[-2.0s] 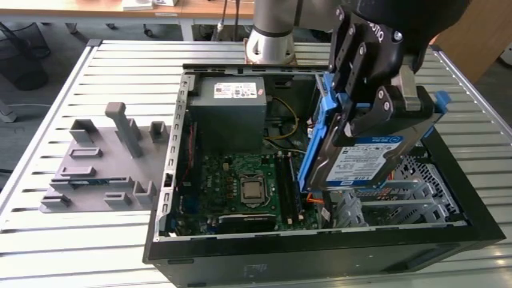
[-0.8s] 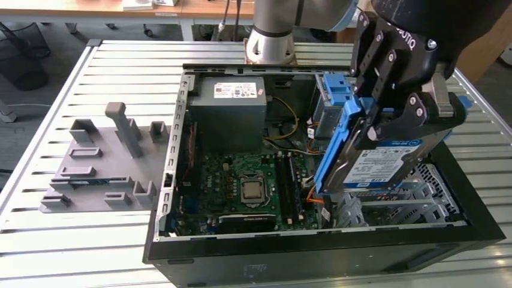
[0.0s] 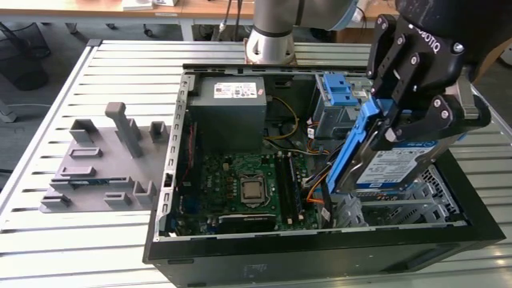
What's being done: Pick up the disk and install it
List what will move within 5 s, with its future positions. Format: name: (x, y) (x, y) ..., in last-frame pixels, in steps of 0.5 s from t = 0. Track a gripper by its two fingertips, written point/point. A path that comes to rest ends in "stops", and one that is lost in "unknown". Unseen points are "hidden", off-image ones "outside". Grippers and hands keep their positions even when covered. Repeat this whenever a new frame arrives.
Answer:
hard disk in blue caddy: (398, 152) (404, 153) (410, 153) (414, 155) (420, 156) (425, 157) (429, 158) (430, 160) (430, 161) stops
gripper: (369, 125)/(377, 145) (380, 125)/(389, 145) (381, 126)/(390, 145) (386, 127)/(395, 147) (394, 128)/(404, 148) (398, 129)/(409, 149) (403, 130)/(414, 149) (406, 130)/(417, 150) stops

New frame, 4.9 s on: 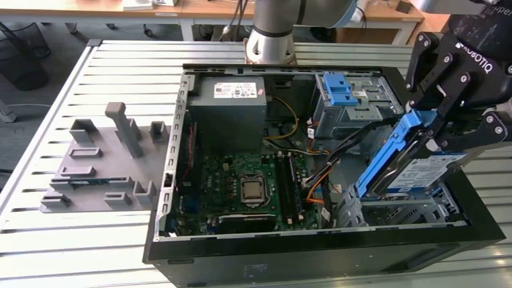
hard disk in blue caddy: (428, 164) (427, 165) (425, 167) (423, 169) (421, 171) (418, 174) (416, 177) (414, 179) (413, 181) (411, 182) (410, 184)
gripper: (406, 134)/(417, 153) (405, 134)/(415, 153) (404, 135)/(414, 154) (402, 137)/(412, 156) (400, 140)/(410, 159) (398, 143)/(408, 162) (396, 145)/(405, 164) (394, 148)/(403, 167) (393, 149)/(402, 168) (392, 151)/(401, 170) (391, 153)/(399, 172)

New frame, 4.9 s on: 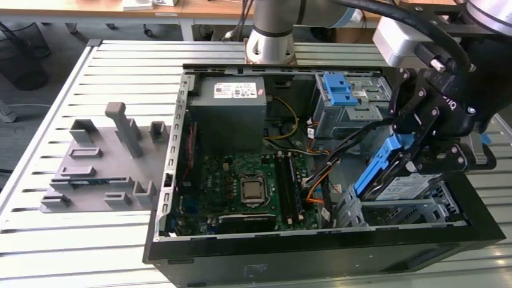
hard disk in blue caddy: (410, 183) (408, 185) (406, 188) (404, 190) (402, 191) (401, 193) (399, 195) (397, 196) (396, 198) (394, 199) (393, 201)
gripper: (391, 153)/(400, 171) (389, 155)/(398, 173) (388, 157)/(396, 175) (386, 159)/(394, 177) (385, 161)/(393, 179) (384, 162)/(391, 180) (382, 164)/(390, 182) (381, 166)/(388, 184) (380, 168)/(387, 186) stops

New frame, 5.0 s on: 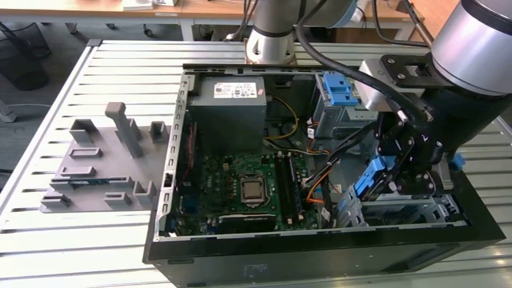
hard disk in blue caddy: (393, 201) (392, 202) (391, 203) (390, 203) (388, 206) (385, 210) (382, 214) (379, 218) stops
gripper: (377, 171)/(384, 189) (376, 172)/(383, 190) (375, 174)/(382, 191) (375, 175)/(381, 192) (374, 175)/(381, 192) (374, 173)/(382, 195) (374, 173)/(382, 195) (375, 177)/(380, 191) (377, 184)/(377, 184) stops

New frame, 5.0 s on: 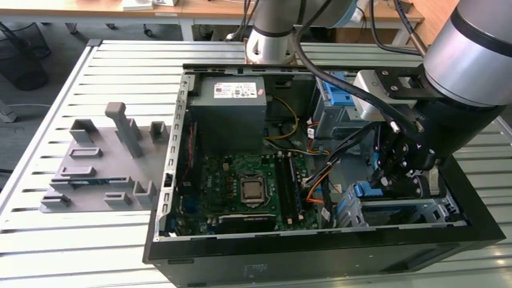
gripper: (377, 184)/(377, 184) (377, 184)/(377, 185) (381, 184)/(381, 184) (383, 182)/(383, 183) (387, 177)/(387, 177) (392, 171)/(392, 172) (400, 169)/(400, 170) (408, 166)/(408, 166) (413, 162)/(413, 163) (419, 159)/(420, 159) (425, 156)/(425, 157)

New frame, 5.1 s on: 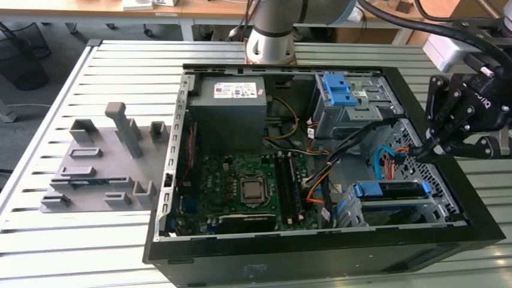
gripper: (426, 156)/(426, 156) (427, 154)/(427, 154) (428, 154)/(428, 155) (423, 148)/(424, 148) (419, 141)/(424, 149) (418, 141)/(423, 149) (418, 143)/(422, 151) (418, 146)/(423, 154) (419, 149)/(421, 153) stops

